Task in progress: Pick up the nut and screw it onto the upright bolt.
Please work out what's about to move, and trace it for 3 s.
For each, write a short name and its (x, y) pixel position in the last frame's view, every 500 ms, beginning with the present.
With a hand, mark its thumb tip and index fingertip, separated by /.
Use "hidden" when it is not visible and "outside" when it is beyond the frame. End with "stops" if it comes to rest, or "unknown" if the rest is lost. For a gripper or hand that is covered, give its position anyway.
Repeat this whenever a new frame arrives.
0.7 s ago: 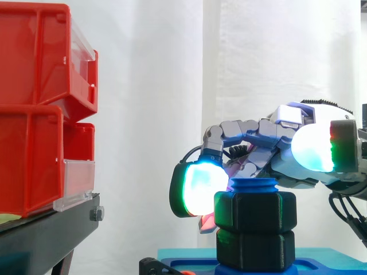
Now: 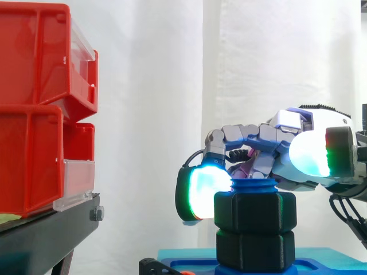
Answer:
five-fingered robot hand: (292, 153)/(210, 214) (291, 157)/(200, 219) (295, 168)/(201, 231) (298, 173)/(205, 237) (300, 183)/(210, 239) (300, 200)/(214, 240) (300, 217)/(219, 242)

